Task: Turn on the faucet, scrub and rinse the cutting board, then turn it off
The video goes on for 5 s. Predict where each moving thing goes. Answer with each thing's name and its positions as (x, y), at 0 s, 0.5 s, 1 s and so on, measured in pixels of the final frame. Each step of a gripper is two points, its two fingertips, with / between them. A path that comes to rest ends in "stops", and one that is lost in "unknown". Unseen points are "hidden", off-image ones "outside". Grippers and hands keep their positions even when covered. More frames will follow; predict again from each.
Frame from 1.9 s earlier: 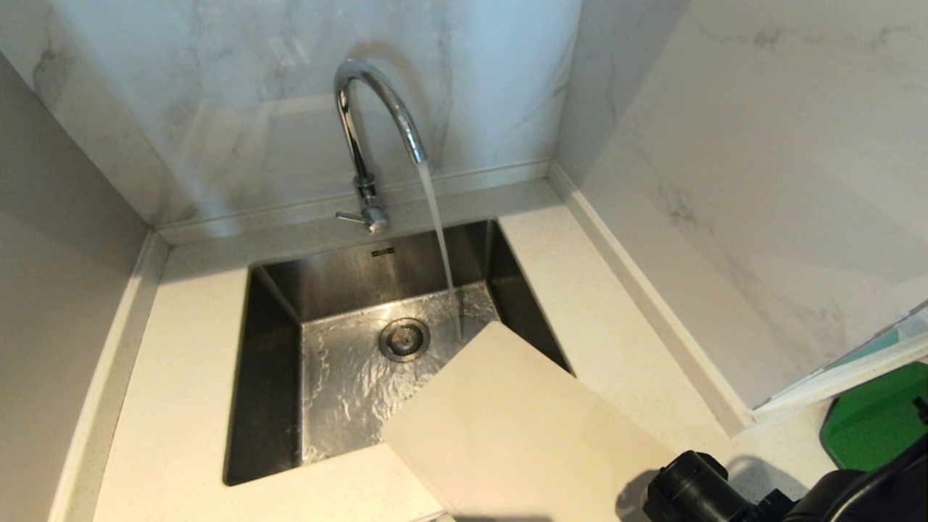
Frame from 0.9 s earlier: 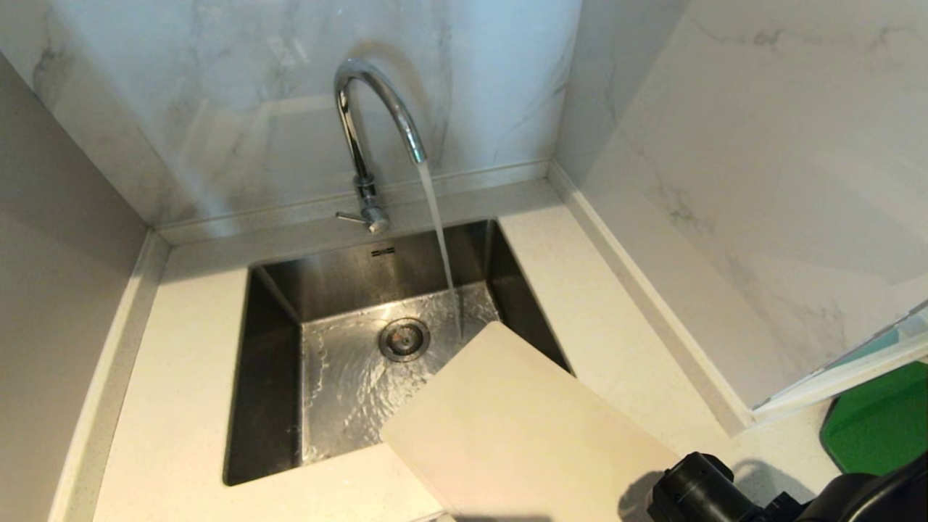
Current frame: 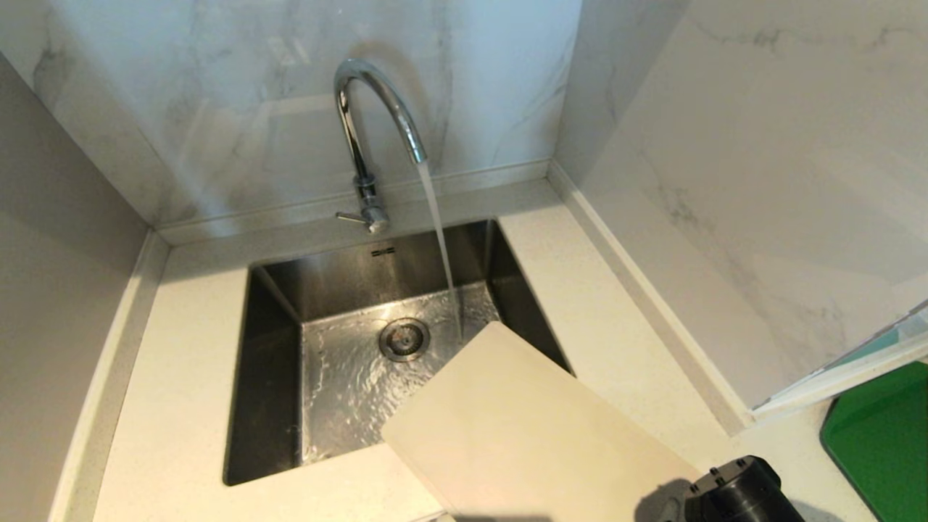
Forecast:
beige cutting board: (552, 477) (552, 477) (552, 477) (552, 477) (552, 477) (552, 475) (547, 471) (536, 463) (525, 455) stops

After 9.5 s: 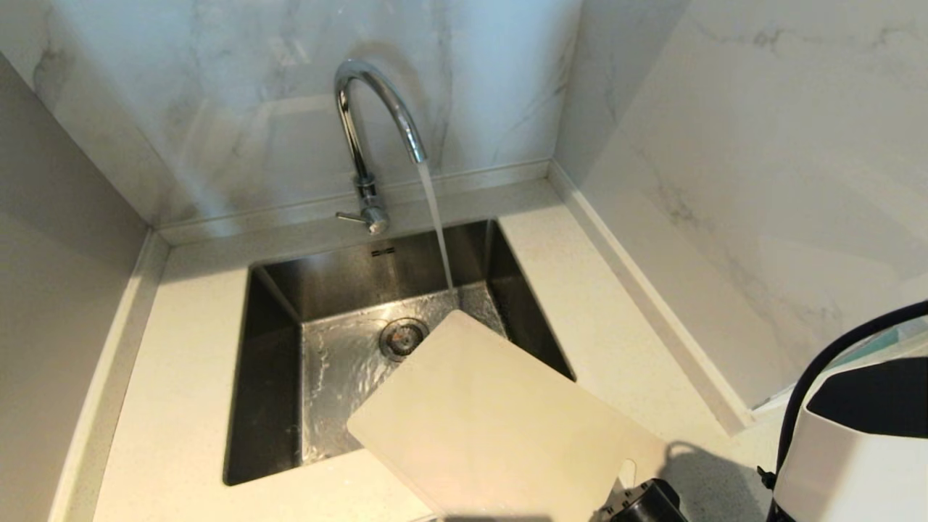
beige cutting board: (512, 448) (512, 448) (512, 448) (513, 449) (517, 452) (523, 462) (527, 463) (531, 458) (535, 454) (542, 454) (549, 455)

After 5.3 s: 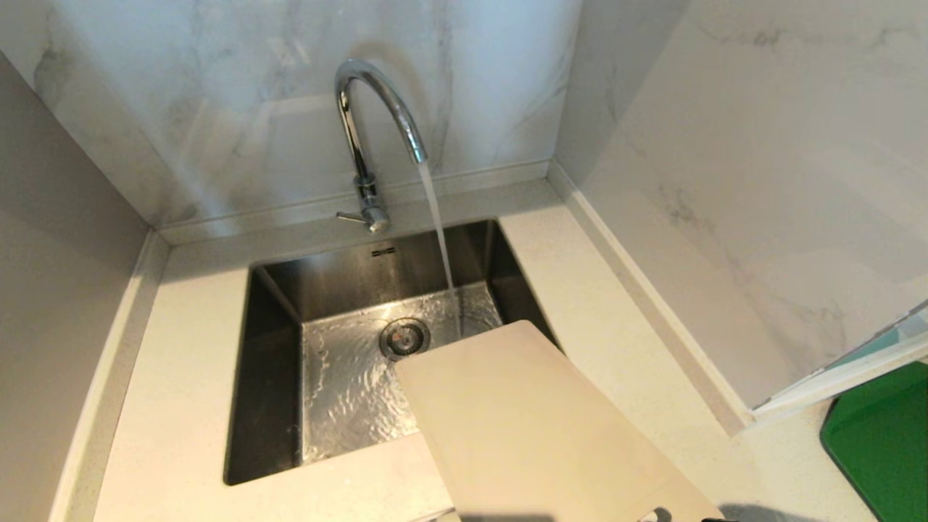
beige cutting board: (552, 455) (570, 438) (587, 422) (602, 404) (589, 372) (577, 355) (564, 339) (566, 348) (553, 377) (531, 400) (529, 402)
robot's right gripper: outside outside/(619, 518) (636, 483)/(635, 472) (643, 443)/(642, 434) (628, 413)/(627, 405) (617, 371)/(615, 364) (625, 374)/(623, 367) (630, 385)/(628, 377) (627, 401)/(625, 394) (611, 419)/(607, 412) (610, 402)/(604, 397)

